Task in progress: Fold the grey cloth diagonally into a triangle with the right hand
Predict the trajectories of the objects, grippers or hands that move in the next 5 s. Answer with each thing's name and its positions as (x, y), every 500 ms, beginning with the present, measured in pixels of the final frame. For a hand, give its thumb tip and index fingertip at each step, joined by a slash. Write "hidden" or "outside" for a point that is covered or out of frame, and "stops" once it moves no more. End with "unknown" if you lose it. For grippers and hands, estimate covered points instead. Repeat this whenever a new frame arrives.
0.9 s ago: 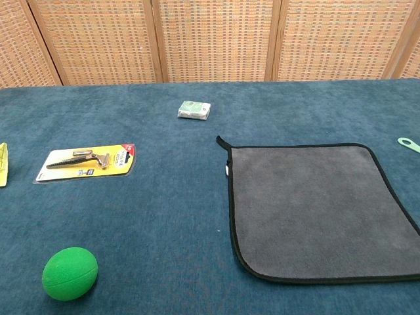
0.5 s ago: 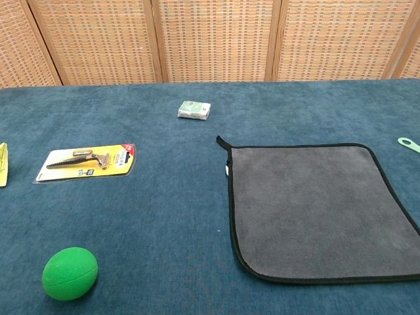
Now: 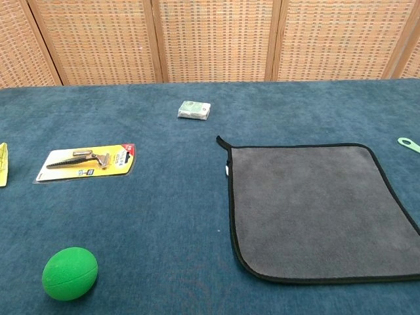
grey cloth with green underside: (321, 213) (321, 213) (321, 213) (321, 213) (321, 213) (321, 213) (320, 213) (318, 212) (317, 212) (316, 211) (311, 209)
right robot hand: outside outside outside (419, 250)/(391, 180) (419, 258)/(393, 187) (419, 261)/(389, 189) (419, 260)/(387, 191) (419, 251)/(399, 213) (419, 245)/(411, 226) (413, 235)/(414, 225) (392, 209)/(393, 199)

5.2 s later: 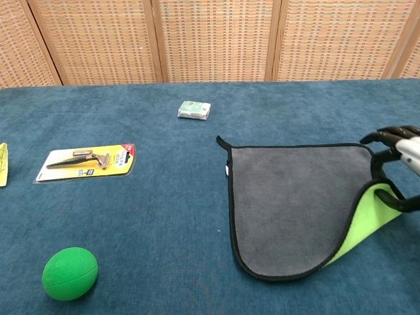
grey cloth with green underside: (307, 207) (300, 198) (290, 194) (288, 187) (288, 184) (286, 183) (283, 183) (281, 182) stops
right robot hand: (377, 192)/(378, 181) (343, 169)/(343, 158) (303, 149)/(302, 139) (294, 145)/(293, 136) (291, 143)/(290, 133) (282, 142)/(282, 133) (269, 144)/(268, 134) (260, 141)/(260, 132) (255, 141)/(254, 132) (253, 149)/(246, 128) (260, 148)/(244, 106)

